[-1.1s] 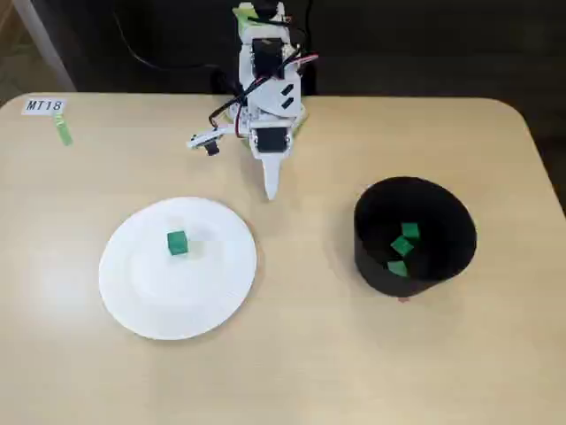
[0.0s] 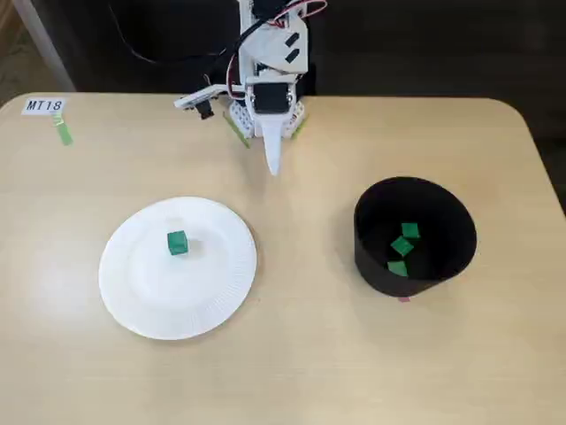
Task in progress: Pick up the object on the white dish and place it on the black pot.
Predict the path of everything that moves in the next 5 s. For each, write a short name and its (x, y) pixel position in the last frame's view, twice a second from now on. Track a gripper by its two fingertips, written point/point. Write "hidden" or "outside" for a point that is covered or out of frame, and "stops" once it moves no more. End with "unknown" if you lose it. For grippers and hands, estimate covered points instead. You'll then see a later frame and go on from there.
green cube: (178, 243) (178, 243) (178, 243) (178, 243) (178, 243) (178, 243) (177, 244) (177, 241) (220, 218) (398, 175) (428, 204)
gripper: (275, 174)/(275, 174) (255, 203)/(255, 203) (206, 223)/(206, 223) (185, 221)/(169, 224) (187, 219)/(152, 229) (192, 230)/(160, 241) (190, 241)/(170, 248) (176, 250)/(164, 254) (220, 222)/(214, 223) (409, 175)/(420, 175) (425, 208)/(437, 211)

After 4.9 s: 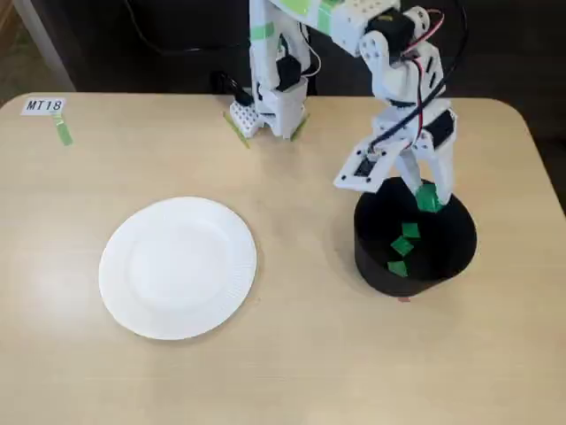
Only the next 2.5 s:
green cube: (429, 197) (424, 231) (424, 259) (418, 260) stops
gripper: (426, 201)/(438, 203) (422, 227)/(434, 230) (416, 227)/(458, 238) (386, 193)/(386, 193) (255, 148)/(255, 148) (268, 180)/(268, 180)

